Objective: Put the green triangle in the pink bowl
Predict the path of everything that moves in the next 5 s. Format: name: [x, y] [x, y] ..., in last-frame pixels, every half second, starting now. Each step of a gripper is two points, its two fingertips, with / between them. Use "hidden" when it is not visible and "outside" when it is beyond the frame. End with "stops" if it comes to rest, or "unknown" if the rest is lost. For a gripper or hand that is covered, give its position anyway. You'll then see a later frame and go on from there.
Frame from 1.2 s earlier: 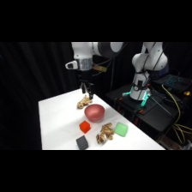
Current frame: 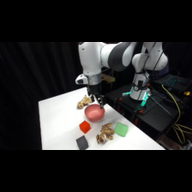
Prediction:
green triangle block: [121, 129] [121, 129] [121, 129] [121, 129] [121, 129] [121, 129] [121, 129] [121, 129] [120, 129] [120, 128] [119, 126]
robot gripper: [93, 101]/[102, 108] [101, 109]/[111, 117] [110, 116]/[121, 125] [115, 120]/[126, 129] [120, 121]/[132, 130] [123, 122]/[134, 131] [121, 122]/[132, 130] [118, 122]/[129, 130] [116, 122]/[127, 130] [116, 121]/[126, 127] [117, 119]/[125, 124]

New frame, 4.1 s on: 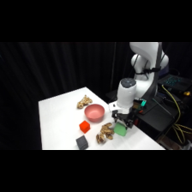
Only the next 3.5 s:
green triangle block: [120, 129] [120, 127] [119, 125] [116, 122] [108, 116] [100, 109] [97, 108] [96, 108]
robot gripper: [116, 122]/[126, 130] [116, 120]/[125, 126] [117, 118]/[124, 123] [115, 115]/[121, 119] [108, 110]/[112, 114] [100, 105]/[103, 110] [97, 104]/[99, 109] [96, 104]/[98, 109]

